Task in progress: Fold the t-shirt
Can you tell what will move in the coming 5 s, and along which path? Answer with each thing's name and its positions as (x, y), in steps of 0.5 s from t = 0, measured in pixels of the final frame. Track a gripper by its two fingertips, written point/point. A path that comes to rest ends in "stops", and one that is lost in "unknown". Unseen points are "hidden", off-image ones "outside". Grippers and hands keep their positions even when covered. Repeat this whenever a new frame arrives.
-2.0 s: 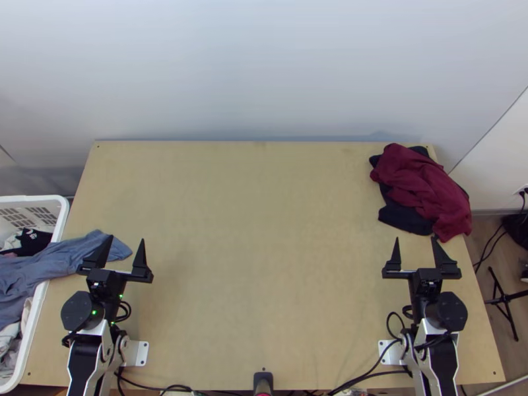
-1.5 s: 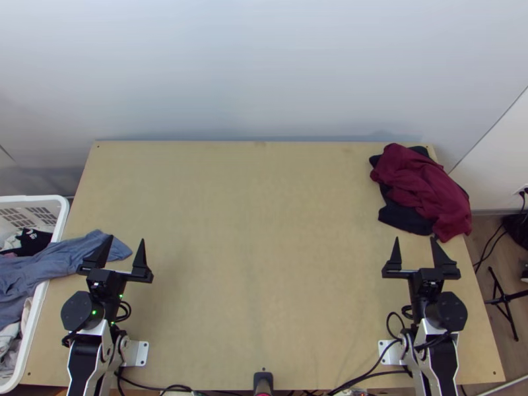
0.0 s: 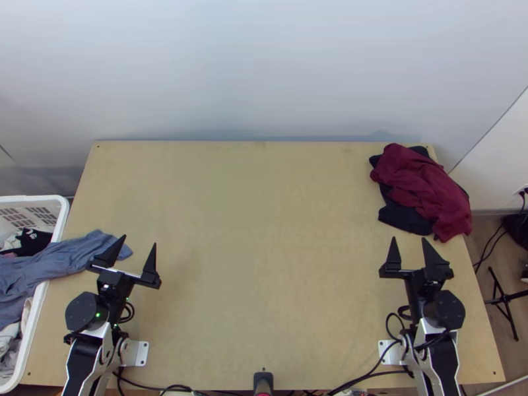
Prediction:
blue t-shirt: (48, 266) (48, 266) (48, 266) (48, 266) (48, 266) (48, 266) (47, 266) (47, 264) (64, 249) (109, 214) (144, 233)
robot's left gripper: (131, 238)/(161, 247) (113, 222)/(146, 231) (36, 226)/(70, 232) outside/(6, 275) outside outside outside outside outside (80, 181)/(80, 181) (176, 199)/(195, 215)
robot's right gripper: (391, 237)/(422, 238) (401, 219)/(439, 219) (413, 182)/(455, 182) (385, 186)/(426, 178) (369, 188)/(408, 177) (369, 185)/(407, 174) (368, 179)/(407, 168) (366, 174)/(404, 162) (373, 172)/(412, 161) (405, 201)/(446, 195) (433, 237)/(476, 240)

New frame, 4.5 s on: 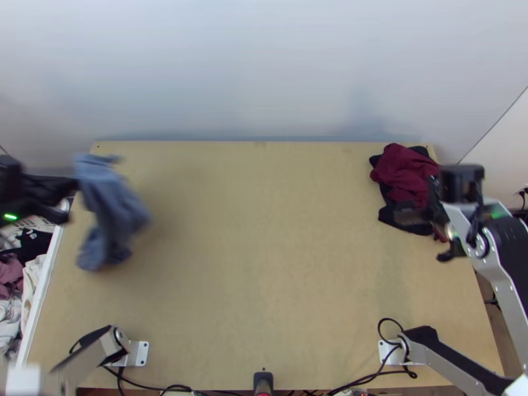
blue t-shirt: (109, 214) (144, 233) (179, 252) (214, 271) (214, 271) (214, 271) (214, 271) (216, 266) (249, 251) (313, 241) (338, 250)
robot's left gripper: (80, 181)/(80, 181) (176, 199)/(195, 215) (157, 225)/(179, 242) (114, 245)/(139, 257) (103, 260)/(130, 268) (97, 264)/(127, 271) (97, 273)/(127, 278) (97, 274)/(128, 280) (99, 264)/(129, 271) (125, 240)/(151, 251) (210, 223)/(227, 246)
robot's right gripper: (405, 201)/(446, 195) (433, 237)/(476, 240) (403, 242)/(441, 240) (325, 238)/(353, 217) (266, 242)/(289, 217) (220, 246)/(241, 222) (212, 246)/(226, 229) (219, 235)/(220, 235) (279, 182)/(279, 182) (413, 231)/(413, 231) (419, 260)/(419, 260)

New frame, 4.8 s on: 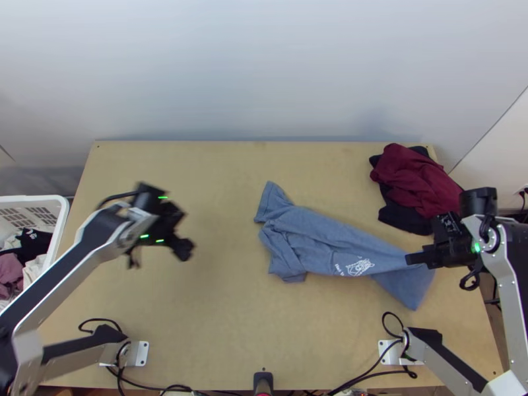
blue t-shirt: (338, 250) (338, 251) (341, 250) (340, 249) (311, 242) (278, 234) (265, 231) (264, 232) (264, 232) (264, 232) (268, 226)
robot's left gripper: (170, 227)/(191, 246) (256, 230)/(270, 257) (280, 245)/(285, 254) (263, 231)/(263, 231) (198, 199)/(198, 199) (160, 189)/(160, 189) (150, 174)/(163, 178) (137, 179)/(166, 190) (152, 209)/(177, 226) (156, 224)/(179, 243) (171, 230)/(189, 252)
robot's right gripper: (422, 257)/(422, 257) (420, 259)/(420, 259) (423, 258)/(424, 258) (429, 255)/(430, 255) (418, 256)/(419, 255) (375, 228)/(376, 228) (363, 213)/(377, 212) (350, 225)/(365, 222) (329, 218)/(342, 214) (328, 217)/(339, 214) (337, 205)/(337, 205)

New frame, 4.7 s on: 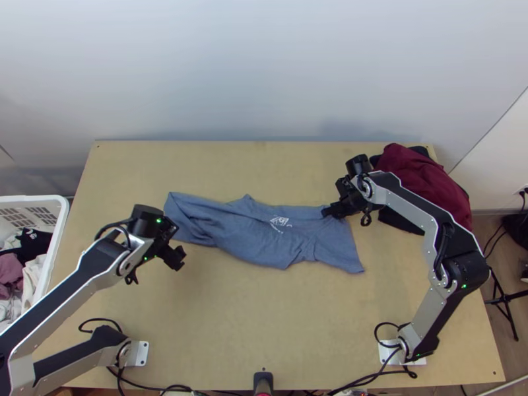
blue t-shirt: (264, 232) (270, 222) (276, 212) (279, 211) (271, 214) (264, 223) (265, 224) (269, 224) stops
robot's left gripper: (159, 227)/(181, 248) (181, 228)/(198, 251) (208, 223)/(222, 246) (222, 226)/(223, 228) (182, 209)/(182, 209) (151, 216)/(151, 216) (173, 223)/(175, 226) (146, 200)/(166, 218) (160, 224)/(178, 247) (175, 233)/(191, 256) (178, 233)/(183, 240)
robot's right gripper: (332, 215)/(335, 214) (344, 188)/(344, 188) (368, 161)/(368, 161) (372, 168)/(372, 168) (374, 182)/(374, 182) (382, 202)/(382, 202) (378, 209)/(378, 209) (381, 198)/(381, 198) (375, 199)/(375, 199) stops

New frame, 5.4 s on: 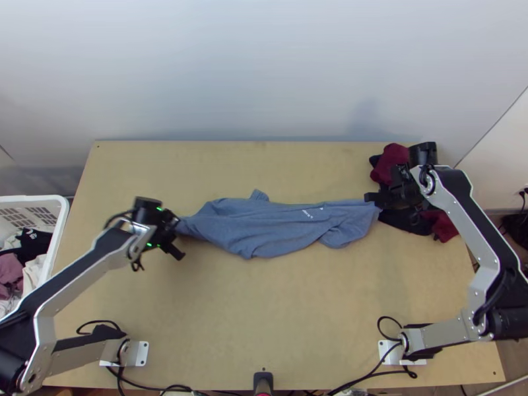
blue t-shirt: (273, 225) (256, 223) (246, 216) (254, 239) (259, 228) (256, 229) (256, 229) (256, 229) (256, 228) (258, 227) (264, 223)
robot's left gripper: (173, 232)/(173, 232) (130, 211)/(130, 211) (83, 180)/(83, 180) (83, 184)/(83, 184) (141, 189)/(143, 191) (139, 183)/(163, 198) (173, 242)/(188, 267) (190, 255)/(200, 280) (194, 254)/(202, 270) (191, 256)/(191, 256) (149, 204)/(149, 204)
robot's right gripper: (374, 203)/(374, 203) (384, 200)/(384, 200) (392, 194)/(392, 194) (401, 214)/(401, 214) (389, 209)/(390, 209) (383, 221)/(383, 221) (380, 226)/(380, 226) (381, 226)/(381, 226) (378, 229)/(378, 229) (374, 233)/(374, 233) (386, 220)/(386, 220)

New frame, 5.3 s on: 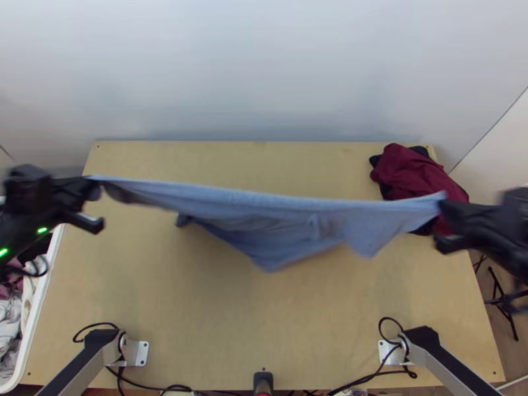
blue t-shirt: (272, 219) (244, 235) (271, 223) (275, 221) (274, 220) (269, 248) (269, 246) (256, 222) (251, 217) (250, 220) (250, 224)
robot's left gripper: (99, 177)/(99, 177) (28, 181)/(28, 181) (26, 170)/(26, 170) (49, 168)/(49, 168) (56, 176)/(56, 176) (46, 202)/(46, 202) (125, 180)/(125, 180) (140, 158)/(140, 158) (152, 158)/(152, 158) (155, 173)/(155, 173) (152, 186)/(152, 186)
robot's right gripper: (433, 199)/(433, 199) (494, 191)/(494, 191) (508, 171)/(508, 171) (499, 167)/(499, 167) (499, 175)/(499, 175) (497, 217)/(497, 217) (413, 186)/(413, 186) (370, 159)/(370, 159) (351, 150)/(351, 150) (347, 163)/(347, 163) (353, 178)/(353, 178)

